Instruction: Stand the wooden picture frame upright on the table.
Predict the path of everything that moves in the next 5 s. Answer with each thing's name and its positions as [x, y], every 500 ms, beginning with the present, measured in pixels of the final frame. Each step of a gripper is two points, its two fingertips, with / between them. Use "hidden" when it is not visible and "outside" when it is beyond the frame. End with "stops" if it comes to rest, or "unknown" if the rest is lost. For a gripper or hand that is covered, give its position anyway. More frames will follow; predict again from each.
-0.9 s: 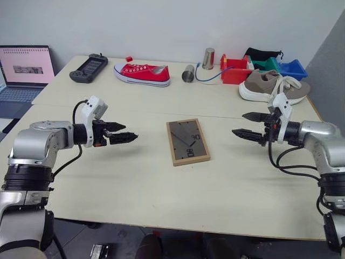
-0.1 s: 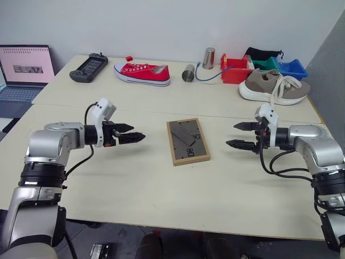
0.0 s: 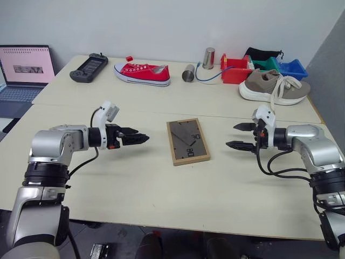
wooden picture frame: [188, 141] [188, 141] [188, 141] [186, 140] [182, 138] [181, 135] [177, 125] [177, 120] [175, 118] [171, 123] [175, 138]
left gripper: [149, 138]/[139, 131] [159, 138]/[149, 137] [168, 139]/[160, 142] [175, 142]/[167, 146] [179, 146]/[171, 148] [183, 151]/[175, 152] [178, 146]/[172, 146] [180, 142]/[173, 142] [179, 140]/[173, 140] [176, 142]/[169, 143] [179, 154]/[172, 157]
right gripper: [225, 144]/[233, 127] [218, 144]/[223, 134] [211, 144]/[212, 142] [203, 144]/[204, 143] [197, 145]/[198, 144] [193, 146]/[194, 145] [216, 131]/[218, 126] [185, 123]/[190, 110] [182, 126]/[189, 113] [204, 129]/[209, 113] [204, 136]/[208, 120]

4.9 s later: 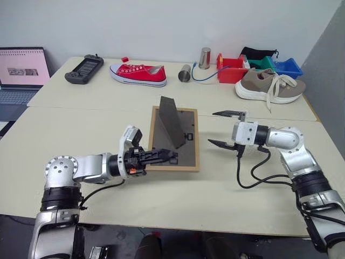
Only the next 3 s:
wooden picture frame: [174, 138] [178, 139] [184, 141] [187, 139] [191, 137] [190, 116] [184, 110]
left gripper: [178, 154]/[171, 157] [183, 154]/[176, 158] [189, 158]/[181, 161] [175, 143]/[171, 150] [162, 128]/[160, 139] [147, 128]/[136, 126] [149, 143]/[133, 129]
right gripper: [208, 140]/[212, 114] [190, 121]/[191, 145] [186, 124]/[188, 128] [191, 122]/[192, 127] [196, 120]/[196, 125] [189, 119]/[191, 119] [180, 125]/[184, 122]

